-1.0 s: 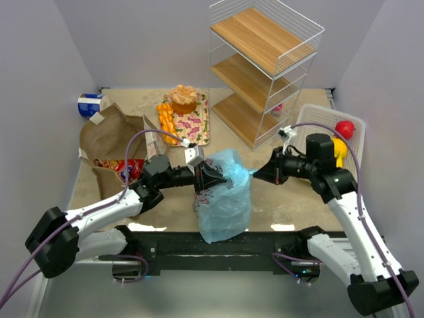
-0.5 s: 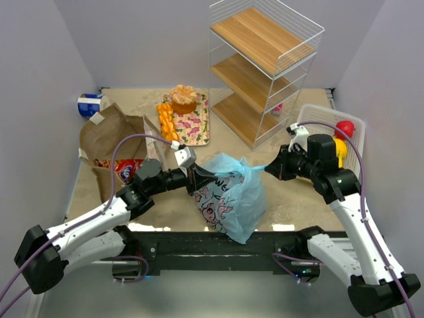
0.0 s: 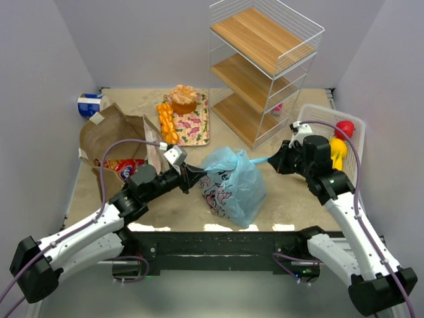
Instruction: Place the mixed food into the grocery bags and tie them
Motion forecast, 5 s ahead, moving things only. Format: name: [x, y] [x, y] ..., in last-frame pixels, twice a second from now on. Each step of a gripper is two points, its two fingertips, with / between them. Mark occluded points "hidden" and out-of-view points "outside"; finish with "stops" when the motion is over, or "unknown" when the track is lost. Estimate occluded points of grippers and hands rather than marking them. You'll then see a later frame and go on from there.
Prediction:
light blue plastic bag: [233, 187] [231, 187] [238, 180] [241, 177] [242, 178] [241, 177] [241, 176] [240, 179] stops
brown tote bag: [121, 156] [121, 156] [121, 156] [121, 156] [121, 156] [121, 156] [121, 156] [121, 156] [121, 157] [125, 161] [127, 162]
robot's left gripper: [206, 171]/[206, 171] [195, 177]/[195, 177] [190, 173]/[190, 173] [198, 176]/[201, 179] [218, 160]/[229, 175] [215, 165]/[223, 175] [216, 167]/[216, 167] [199, 173]/[199, 173] [192, 162]/[204, 169] [162, 106]/[185, 115] [131, 120]/[156, 123]
robot's right gripper: [271, 159]/[271, 159] [273, 164]/[274, 164] [285, 158]/[286, 159] [292, 159]/[292, 160] [285, 159]/[286, 159] [284, 159]/[284, 159] [285, 156]/[286, 156] [286, 159]/[286, 159] [288, 148]/[299, 151] [240, 153]/[260, 143] [231, 175]/[249, 160]

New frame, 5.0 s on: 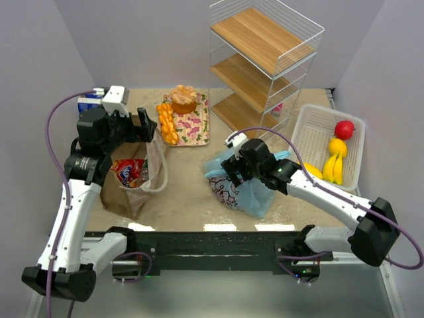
light blue plastic bag: [241, 181] [243, 175] [245, 168] [253, 152] [206, 110] [187, 139] [182, 161] [183, 165] stops
brown tote bag: [127, 162] [133, 164] [139, 165] [173, 170] [176, 171] [177, 172] stops
red snack packet: [126, 172] [133, 172] [140, 172] [169, 172] [170, 174] hidden hidden hidden hidden hidden hidden
clear bottle with green label: [144, 173] hidden hidden [194, 175] [198, 173] hidden hidden hidden hidden hidden hidden
robot's left gripper: [131, 120]/[156, 123] [147, 155]/[166, 158] [182, 164]/[182, 164] [210, 156]/[217, 159] [140, 108]/[165, 113] [135, 149]/[147, 149] [139, 152]/[139, 152] [142, 152]/[142, 152] [131, 138]/[154, 142] [121, 117]/[148, 118] [112, 120]/[140, 122]
robot's right gripper: [231, 175]/[249, 160] [239, 167]/[246, 161] [249, 154]/[250, 154] [258, 135]/[259, 135] [223, 88]/[224, 87] [180, 123]/[181, 123] [186, 151]/[187, 151] [172, 164]/[173, 163] [165, 164]/[185, 148] [242, 115]/[267, 112] [287, 126]/[314, 130]

